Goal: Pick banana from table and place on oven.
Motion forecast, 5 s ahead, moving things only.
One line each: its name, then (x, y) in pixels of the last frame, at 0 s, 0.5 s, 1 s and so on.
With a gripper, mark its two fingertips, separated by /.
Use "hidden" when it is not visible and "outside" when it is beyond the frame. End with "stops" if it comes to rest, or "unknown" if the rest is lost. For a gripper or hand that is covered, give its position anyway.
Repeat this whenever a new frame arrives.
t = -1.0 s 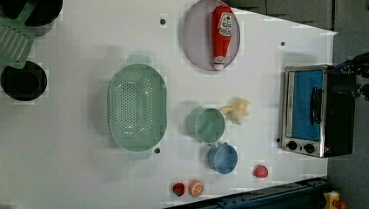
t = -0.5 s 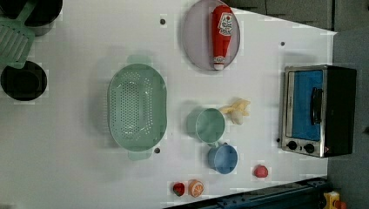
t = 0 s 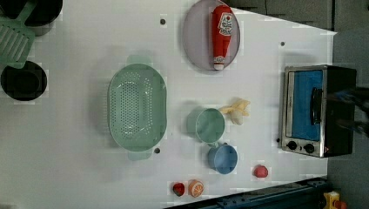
peeled yellow toy banana: (236, 110) (236, 110) (236, 110) (236, 112) (239, 107) (274, 104) (316, 101) (357, 98) (357, 107) (360, 119) (349, 124)
black robot gripper: (326, 96)/(337, 122) (258, 114)/(274, 132) (241, 104)/(255, 121) (229, 107)/(243, 123) (232, 106)/(241, 112) outside outside outside (344, 111)/(353, 116) (354, 116)/(363, 122) (362, 112)/(367, 134)

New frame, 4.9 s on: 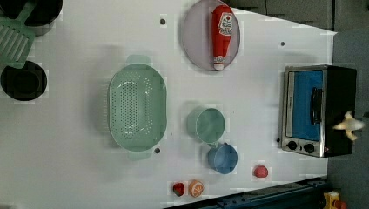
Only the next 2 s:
black robot gripper: (363, 115)/(367, 136) (358, 105)/(367, 127) (358, 104)/(367, 127) (362, 110)/(367, 133) (365, 115)/(367, 137)

